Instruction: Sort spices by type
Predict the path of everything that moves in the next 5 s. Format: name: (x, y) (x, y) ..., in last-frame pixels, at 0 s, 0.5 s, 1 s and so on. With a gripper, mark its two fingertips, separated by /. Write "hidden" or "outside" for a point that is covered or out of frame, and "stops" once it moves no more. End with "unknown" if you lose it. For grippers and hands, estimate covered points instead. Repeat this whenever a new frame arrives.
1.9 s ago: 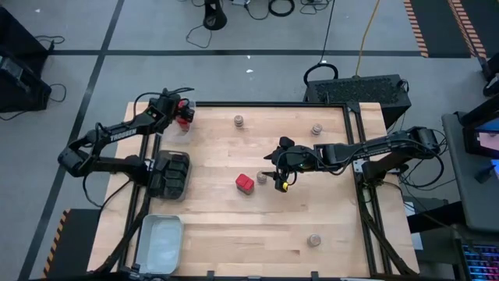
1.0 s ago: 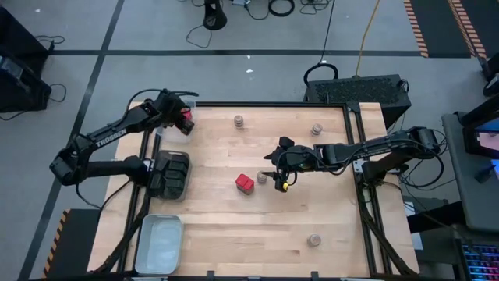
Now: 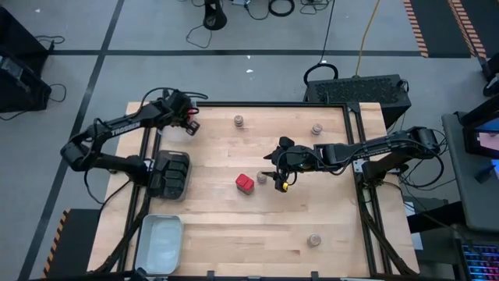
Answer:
red-capped spice jar: (245, 184) (245, 184) (245, 184) (245, 184) (245, 184) (245, 184) hidden hidden hidden hidden (224, 169)
robot's left gripper: (186, 118)/(186, 118) (184, 111)/(184, 112) (188, 107)/(188, 107) (209, 143)/(208, 144) (211, 159)/(209, 165) (213, 156)/(210, 168) (213, 156)/(210, 168) (213, 156)/(210, 168) (216, 156)/(212, 168) (220, 160)/(214, 173) (222, 153)/(219, 167)
robot's right gripper: (262, 172)/(264, 159) (262, 172)/(264, 159) (261, 172)/(264, 160) (251, 177)/(255, 166) (245, 189)/(250, 177) (243, 185)/(249, 174) (242, 186)/(249, 175) (243, 188)/(249, 178) (241, 185)/(245, 176) (227, 173)/(229, 163) (225, 172)/(227, 161)

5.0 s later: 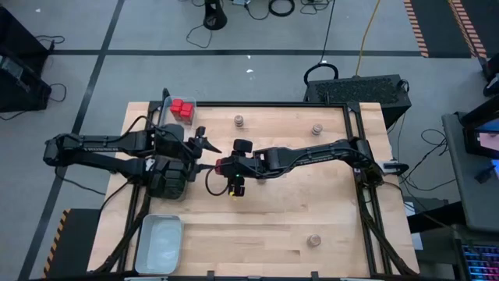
red-capped spice jar: (224, 169) (224, 168) (225, 168) (225, 168) (225, 167) (224, 166) (223, 165) (222, 164) (220, 155) (201, 126) (183, 117)
robot's left gripper: (222, 153)/(219, 167) (225, 151)/(222, 166) (226, 151)/(223, 165) (232, 149)/(229, 168) (228, 152)/(225, 172) (225, 154)/(222, 173) (225, 154)/(222, 173) (225, 157)/(223, 170) (222, 150)/(222, 163) (197, 116)/(203, 126) (171, 110)/(181, 115)
robot's right gripper: (225, 172)/(227, 161) (226, 172)/(228, 161) (227, 171)/(228, 160) (227, 171)/(228, 160) (227, 171)/(229, 160) (227, 168)/(229, 157) (225, 168)/(227, 157) (225, 168)/(227, 157) (228, 164)/(230, 148) (243, 156)/(247, 140) (261, 149)/(268, 135)

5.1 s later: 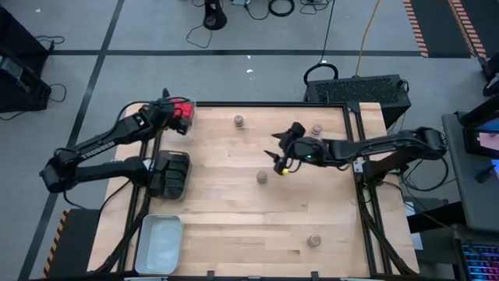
robot's left gripper: (169, 111)/(179, 115) (164, 113)/(175, 115) (168, 116)/(179, 118) (169, 117)/(183, 121) (173, 113)/(185, 117) (212, 138)/(211, 150) (213, 137)/(217, 147) (216, 141)/(219, 154) (221, 153)/(220, 168) stops
robot's right gripper: (264, 150)/(271, 136) (267, 152)/(274, 138) (267, 153)/(274, 139) (267, 153)/(274, 139) (266, 156)/(272, 142) (263, 172)/(265, 157) (263, 178)/(264, 163) (261, 183)/(261, 169) stops

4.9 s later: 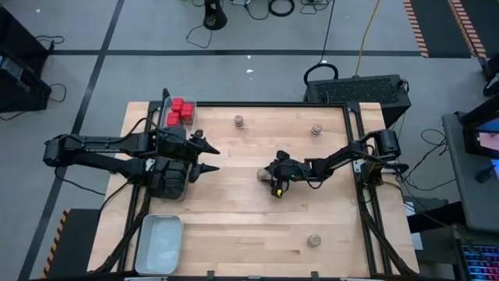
silver-capped glass shaker: (262, 175) (260, 174) (258, 175) (256, 174) (256, 174) (256, 174) (255, 174) (255, 173) (254, 173) (252, 172) (237, 179)
robot's left gripper: (220, 154)/(219, 169) (220, 154)/(219, 169) (220, 154)/(219, 169) (235, 162)/(233, 177) (251, 164)/(249, 179) (257, 167)/(256, 182) (258, 163)/(257, 177) (258, 164)/(257, 179) (258, 166)/(257, 178) (257, 168)/(257, 176) (244, 181)/(240, 190)
robot's right gripper: (261, 179)/(263, 170) (259, 180)/(261, 171) (257, 178)/(258, 171) (255, 178)/(256, 171) stops

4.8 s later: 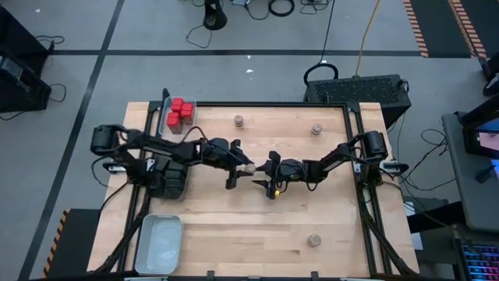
silver-capped glass shaker: (249, 169) (218, 193) (186, 216) (176, 224) (172, 227) (168, 232) (165, 239) (164, 244) hidden hidden hidden
robot's left gripper: (253, 166)/(252, 175) (211, 209)/(203, 216) (189, 218)/(182, 225) (176, 228)/(168, 237) (176, 227)/(168, 235) (175, 228)/(166, 238) (175, 229)/(166, 239) (172, 232)/(161, 243) (161, 231)/(158, 244) (159, 233)/(158, 246) (161, 235)/(161, 248)

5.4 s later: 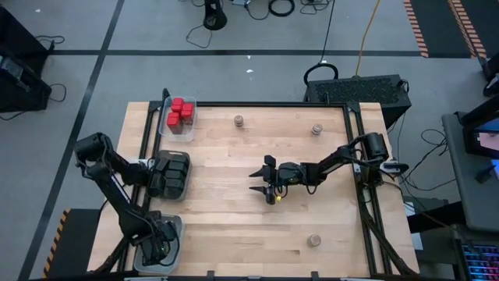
silver-capped glass shaker: hidden hidden hidden hidden (207, 214) (210, 211) (215, 207) (217, 207) (217, 206) (213, 193) (214, 169)
robot's left gripper: (156, 237)/(156, 249) (156, 237)/(155, 249) (150, 236)/(149, 245) (172, 228)/(171, 236) (196, 212)/(197, 220) (203, 207)/(204, 215) (209, 202)/(209, 210) (210, 203)/(210, 211) (211, 201)/(210, 212) (201, 182)/(201, 196) (205, 173)/(205, 188)
robot's right gripper: (249, 187)/(249, 177) (249, 187)/(249, 177) (249, 186)/(249, 176) (246, 193)/(244, 183) (222, 212)/(218, 199) (218, 214)/(214, 201) (219, 215)/(214, 202) (219, 215)/(214, 202) (218, 212)/(215, 202) (218, 202)/(216, 193) (218, 172)/(216, 163)

